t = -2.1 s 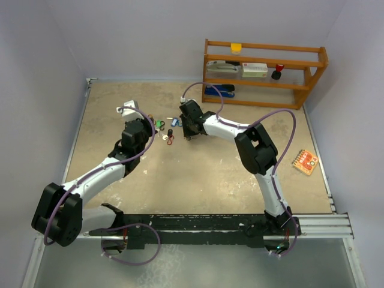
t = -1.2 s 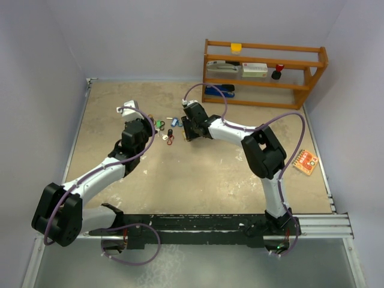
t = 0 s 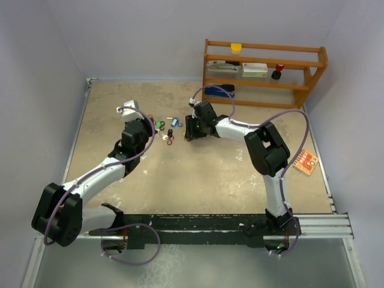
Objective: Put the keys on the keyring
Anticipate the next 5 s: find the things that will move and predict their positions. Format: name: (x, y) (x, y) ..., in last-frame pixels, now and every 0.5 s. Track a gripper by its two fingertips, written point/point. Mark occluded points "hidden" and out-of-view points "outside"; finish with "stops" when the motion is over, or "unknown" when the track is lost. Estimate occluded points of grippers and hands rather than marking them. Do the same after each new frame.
robot's right gripper: (185, 137)/(192, 136) (185, 143)/(192, 142) (188, 147)/(195, 145) (195, 137)/(202, 134) (190, 139)/(196, 136) (183, 142)/(189, 138) (183, 139)/(189, 135) (183, 139)/(189, 136) (183, 140)/(187, 138) (186, 138)/(186, 138) (181, 128)/(181, 128)

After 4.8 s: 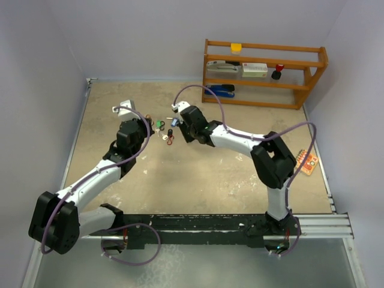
key with yellow tag: hidden (181, 131) (181, 129) (181, 130) (181, 130) (180, 129) hidden hidden (182, 133) (187, 139) (188, 142)
orange carabiner keyring: (149, 119) (159, 116) (170, 121) (176, 124) (178, 124) (178, 125) hidden hidden (182, 124) (186, 129) (191, 134)
robot's left gripper: (149, 119)/(150, 118) (159, 117)/(160, 117) (170, 121)/(171, 121) (175, 124)/(176, 124) (177, 124)/(178, 124) (178, 125)/(179, 125) (178, 123)/(179, 123) (178, 122)/(179, 122) (181, 124)/(182, 124) (186, 129)/(187, 129) (183, 131)/(188, 131)
robot's right gripper: (185, 134)/(185, 134) (180, 129)/(180, 129) (180, 127)/(180, 127) (180, 127)/(180, 127) (180, 127)/(180, 127) (179, 128)/(179, 128) (179, 128)/(179, 128) (187, 127)/(200, 120) (213, 117)/(229, 115) (217, 120)/(233, 118) (216, 120)/(232, 118)

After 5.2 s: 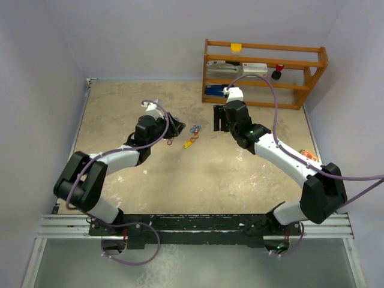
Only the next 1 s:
robot's left gripper: (177, 125)/(184, 125) (118, 116)/(132, 107) (96, 131)/(111, 118)
robot's right gripper: (216, 120)/(232, 118) (227, 118)/(249, 120) (232, 131)/(252, 135)

